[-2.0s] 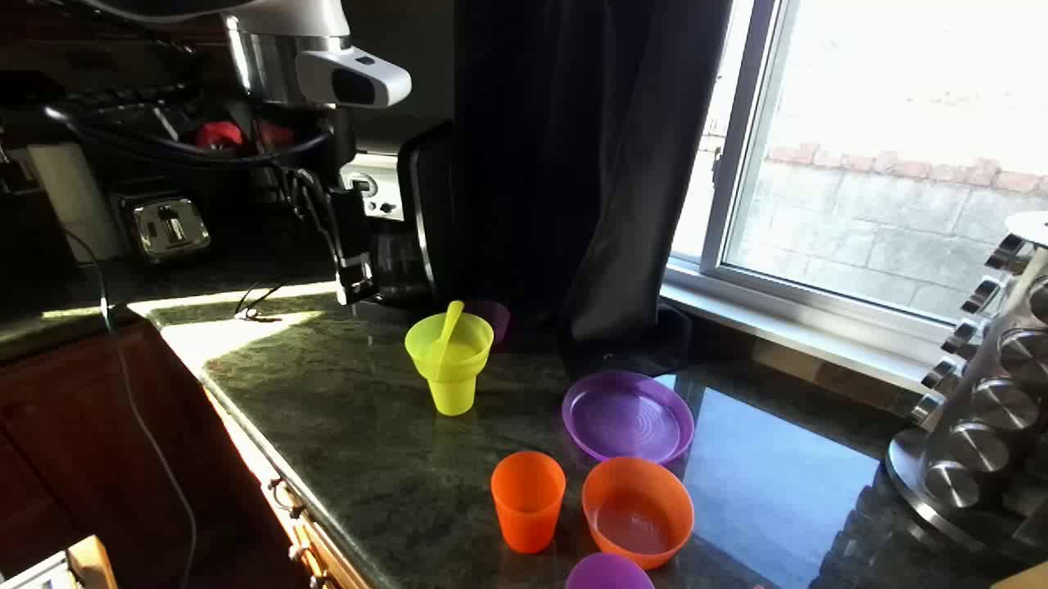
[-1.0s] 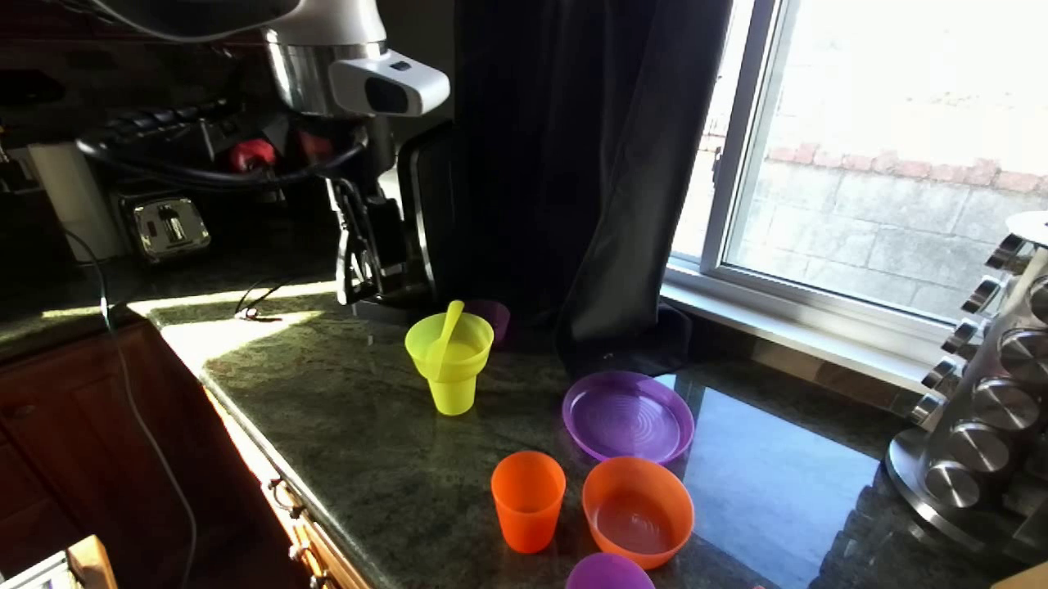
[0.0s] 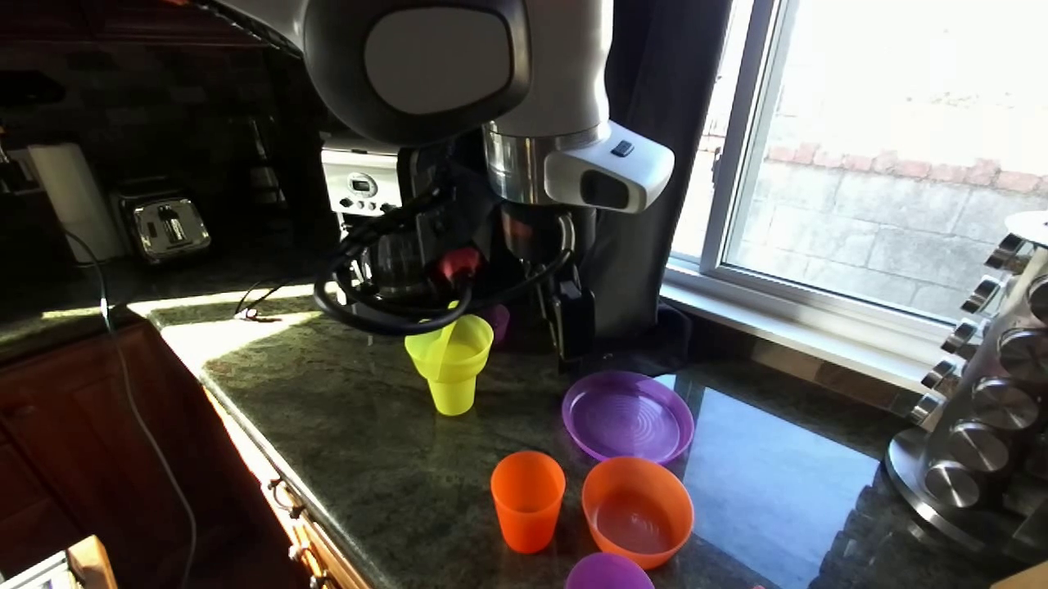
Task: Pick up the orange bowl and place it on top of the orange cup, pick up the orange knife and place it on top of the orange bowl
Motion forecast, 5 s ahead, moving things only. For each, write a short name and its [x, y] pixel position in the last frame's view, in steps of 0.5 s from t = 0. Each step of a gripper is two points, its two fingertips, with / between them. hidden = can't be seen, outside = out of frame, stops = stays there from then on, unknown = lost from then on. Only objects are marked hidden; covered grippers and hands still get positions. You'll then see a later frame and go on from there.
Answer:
orange bowl: [637, 512] [637, 512] [637, 512] [637, 512] [637, 512] [637, 512] [649, 506] [664, 499] [693, 476] [673, 432] [581, 419]
gripper: [570, 370]/[544, 313] [586, 381]/[551, 328] [636, 404]/[575, 365] [639, 447]/[575, 412] [652, 478]/[591, 437] [652, 486]/[601, 440] [636, 478]/[613, 453] [634, 459]/[631, 456] [657, 435]/[655, 434] [641, 392]/[639, 390] [561, 371]/[559, 369]

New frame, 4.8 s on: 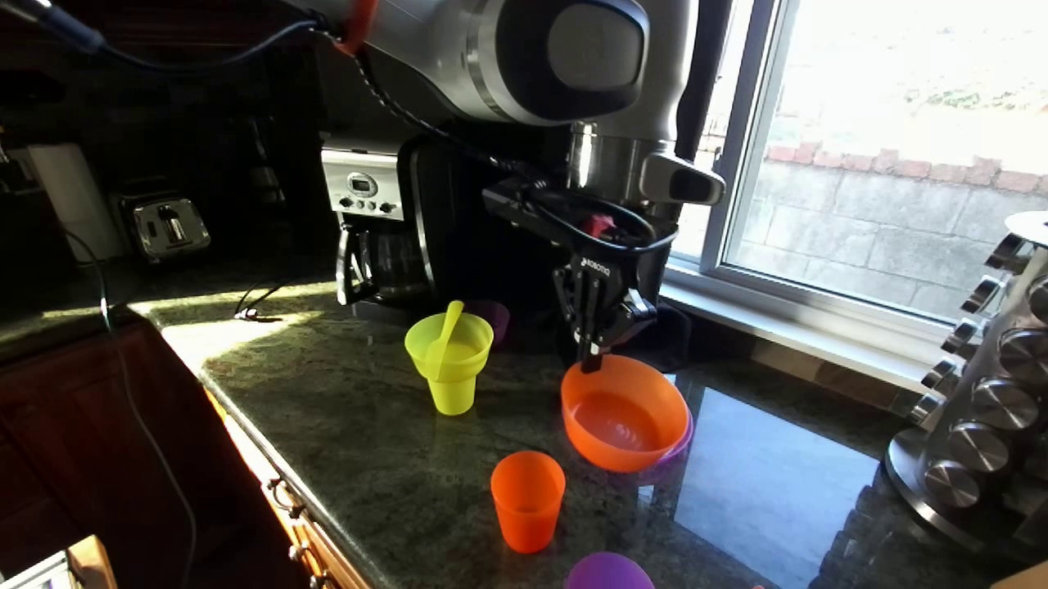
orange bowl: [624, 414] [518, 426] [478, 439] [442, 452] [414, 461] [435, 449] [485, 435] [521, 443] [531, 450] stops
gripper: [593, 373]/[591, 371] [503, 383]/[502, 381] [466, 387]/[465, 386] [431, 401]/[429, 399] [396, 418]/[395, 416] [406, 411]/[405, 409] [462, 393]/[460, 392] [498, 406]/[497, 405] [504, 414]/[502, 413] stops

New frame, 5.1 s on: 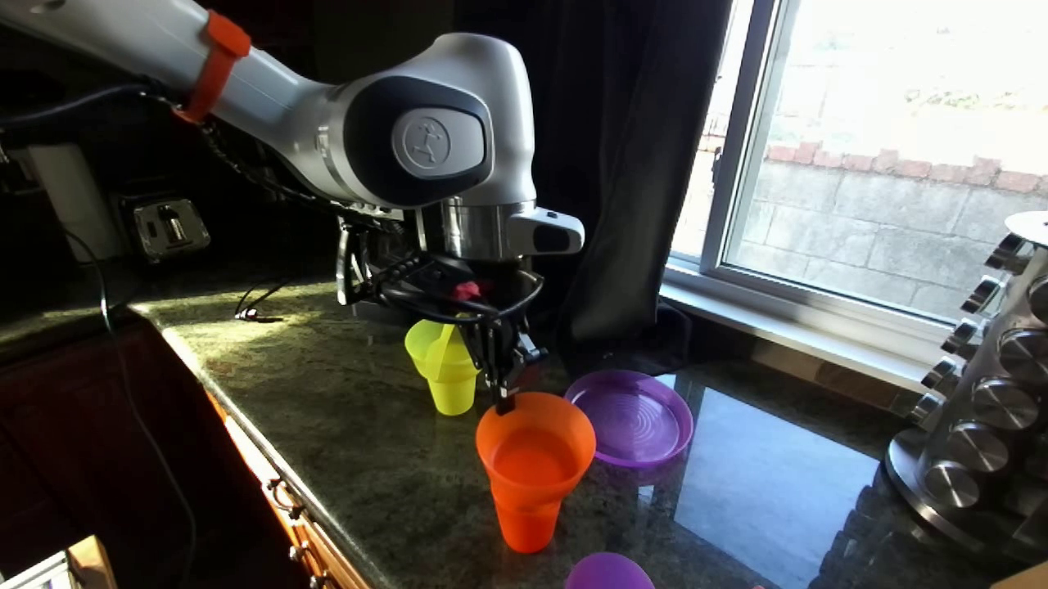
gripper: [507, 411]/[505, 410] [509, 419]/[507, 418] [508, 421]/[506, 420] [505, 422]/[503, 421] [510, 426]/[495, 414] [528, 427]/[486, 396] [577, 413]/[527, 371] [583, 412]/[533, 369] [730, 470]/[650, 404] [820, 516]/[708, 454] outside/[714, 522]

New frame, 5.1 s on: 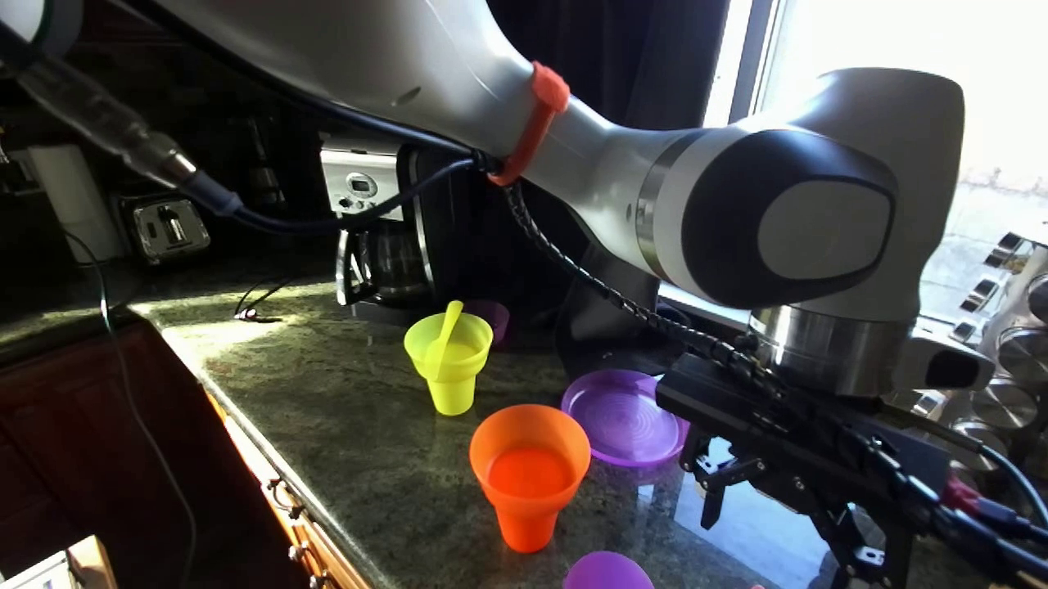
gripper: outside/[716, 530] outside/[711, 525] outside/[701, 566] outside outside outside outside outside outside outside outside

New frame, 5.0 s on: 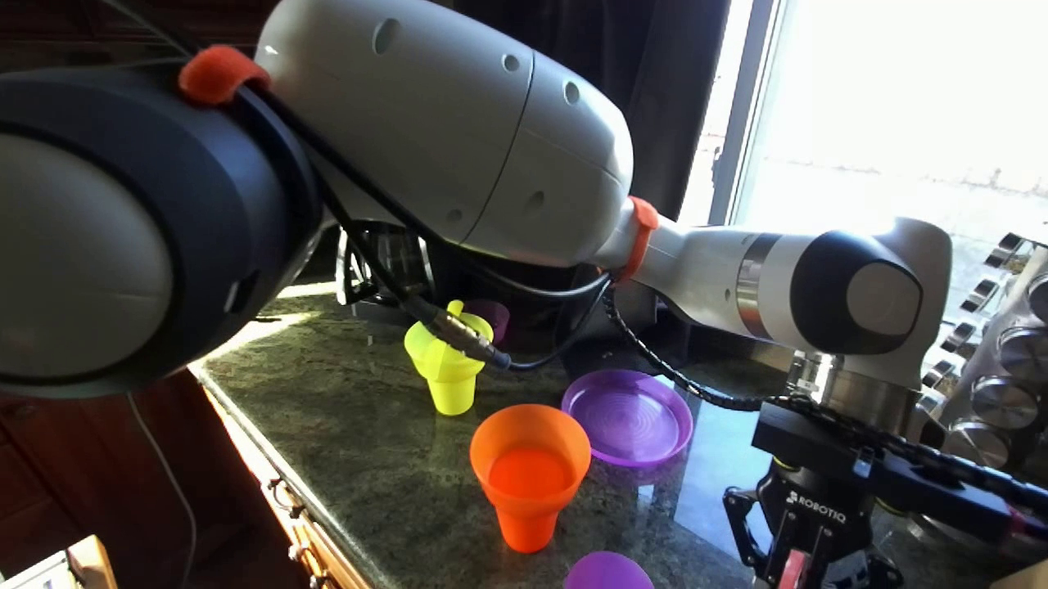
orange plastic knife: [788, 586] [761, 568] [734, 550] [657, 507] [627, 503] [611, 486] [583, 488] [557, 502] [537, 470] [519, 440] [522, 441]
gripper: outside outside/[780, 587] [754, 540]/[736, 533] [675, 496]/[659, 491] [642, 490]/[625, 484] [628, 476]/[611, 471] [602, 471]/[585, 467] [580, 483]/[562, 479] [556, 455]/[539, 452] [534, 427]/[519, 425] [535, 432]/[521, 430]

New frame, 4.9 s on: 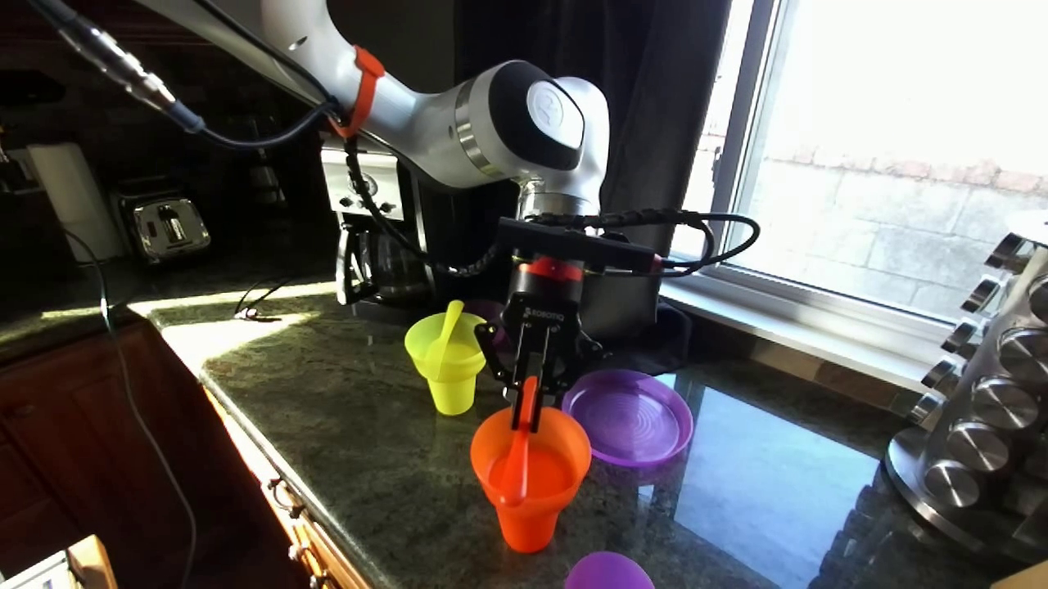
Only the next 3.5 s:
gripper: [534, 432]/[520, 430] [543, 430]/[530, 428] [562, 427]/[518, 423] [585, 411]/[502, 405] [580, 419]/[493, 410] [570, 444]/[467, 421] [540, 427]/[445, 397] [545, 406]/[462, 377]

